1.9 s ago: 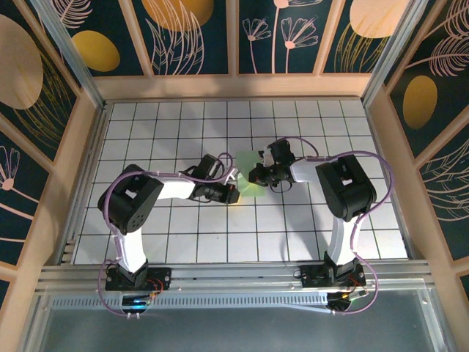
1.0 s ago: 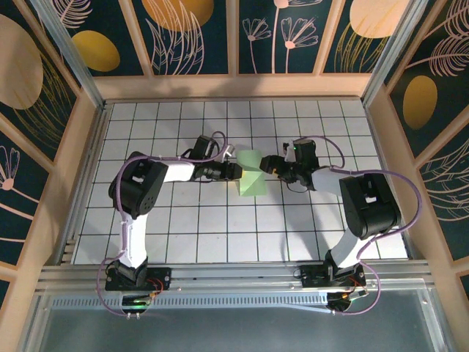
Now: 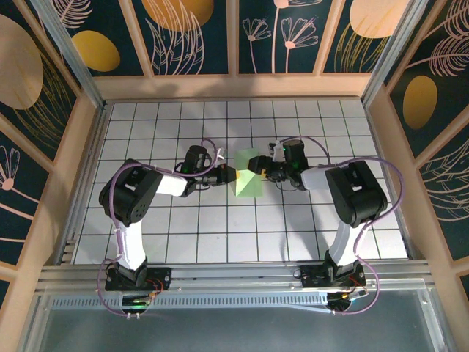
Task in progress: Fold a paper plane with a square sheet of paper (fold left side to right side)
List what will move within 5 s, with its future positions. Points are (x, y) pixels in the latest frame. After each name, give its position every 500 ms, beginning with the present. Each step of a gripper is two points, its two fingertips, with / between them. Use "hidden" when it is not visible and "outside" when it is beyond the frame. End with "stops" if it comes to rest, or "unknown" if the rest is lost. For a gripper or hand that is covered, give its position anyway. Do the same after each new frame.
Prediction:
green paper sheet: (248, 173) (247, 171) (249, 162) (255, 137) (258, 118) (251, 120) (251, 126) (227, 144) (222, 167) (227, 178) (235, 179)
robot's left gripper: (239, 175)/(239, 175) (238, 174)/(238, 174) (232, 173)/(237, 171) (214, 143)/(226, 140) (240, 134)/(244, 134) (248, 133)/(249, 132) (246, 136)/(246, 136) (226, 154)/(226, 154) (218, 177)/(218, 177) (227, 185)/(231, 186) (237, 180)/(251, 182)
robot's right gripper: (247, 166)/(256, 171) (245, 165)/(251, 169) (249, 165)/(249, 165) (266, 124)/(266, 124) (263, 117)/(263, 117) (258, 120)/(258, 120) (264, 124)/(268, 125) (295, 133)/(314, 140) (304, 141)/(326, 151) (306, 143)/(327, 152) (302, 145)/(323, 153)

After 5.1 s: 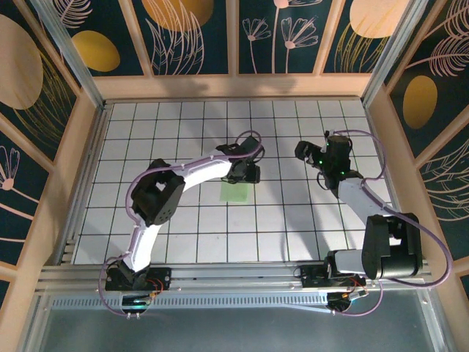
robot's left gripper: (239, 178)/(253, 178) (222, 156)/(234, 152) (198, 157)/(217, 150) (202, 160)/(215, 156) (215, 175)/(220, 172) (220, 176)/(227, 173) (221, 176)/(228, 174) (224, 176)/(232, 174) (220, 169)/(229, 166) (220, 164)/(228, 161) (221, 164)/(228, 161)
robot's right gripper: (301, 147)/(321, 155) (279, 160)/(285, 163) (250, 177)/(250, 177) (246, 176)/(246, 176) (247, 173)/(247, 173) stops

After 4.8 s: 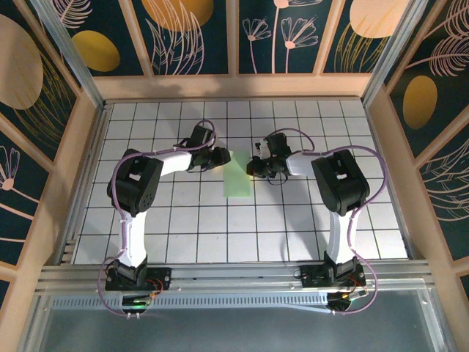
robot's left gripper: (221, 162)/(228, 159) (221, 171)/(228, 169) (222, 173)/(229, 170) (225, 178)/(233, 175) (226, 181)/(234, 176) (229, 184)/(236, 179) (229, 175)/(237, 169) (225, 171)/(234, 166) (227, 169)/(229, 169) stops
robot's right gripper: (247, 173)/(248, 173) (248, 172)/(248, 172) (248, 172)/(248, 172) (248, 172)/(248, 172) (248, 172)/(248, 172) (248, 172)/(248, 172) (248, 172)/(248, 172) (248, 172)/(248, 172) (248, 172)/(248, 172) (251, 166)/(262, 165) (236, 208)/(251, 197)

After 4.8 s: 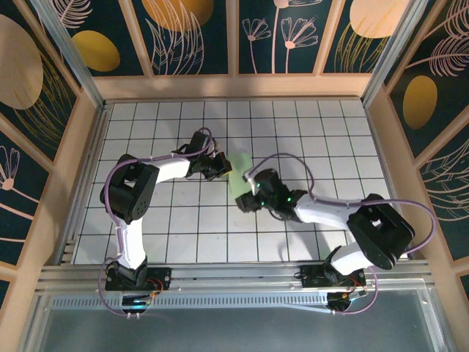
robot's left gripper: (230, 170)/(230, 170) (231, 171)/(231, 171) (230, 171)/(231, 171) (218, 161)/(221, 159) (236, 169)/(236, 169) (233, 174)/(233, 173) stops
robot's right gripper: (240, 198)/(253, 190) (235, 204)/(248, 191) (234, 192)/(234, 191) (236, 197)/(236, 197) (232, 200)/(232, 200) (238, 195)/(238, 195) (244, 189)/(244, 189) (244, 189)/(244, 189) (244, 191)/(244, 191) (244, 191)/(244, 191) (242, 186)/(242, 186)

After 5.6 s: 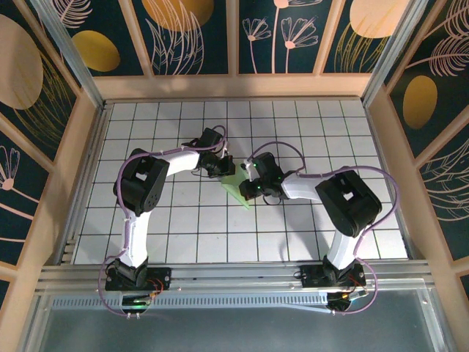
robot's left gripper: (233, 173)/(233, 173) (233, 174)/(233, 173) (233, 174)/(233, 173) (233, 173)/(233, 173) (233, 173)/(233, 173) (232, 173)/(234, 173) (225, 162)/(225, 162) (235, 188)/(235, 188) (235, 191)/(235, 191) stops

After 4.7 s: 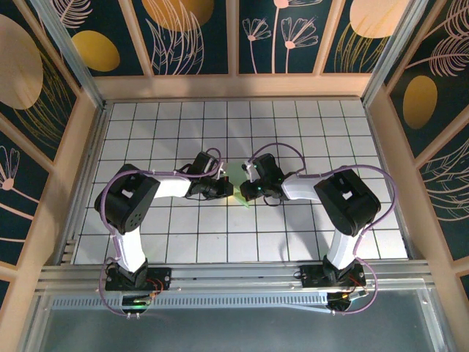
robot's right gripper: (242, 191)/(242, 191) (242, 191)/(244, 190) (244, 179)/(248, 178) (242, 203)/(242, 203) (242, 206)/(242, 206) (243, 209)/(243, 209) (246, 210)/(246, 210) (244, 203)/(244, 203) stops

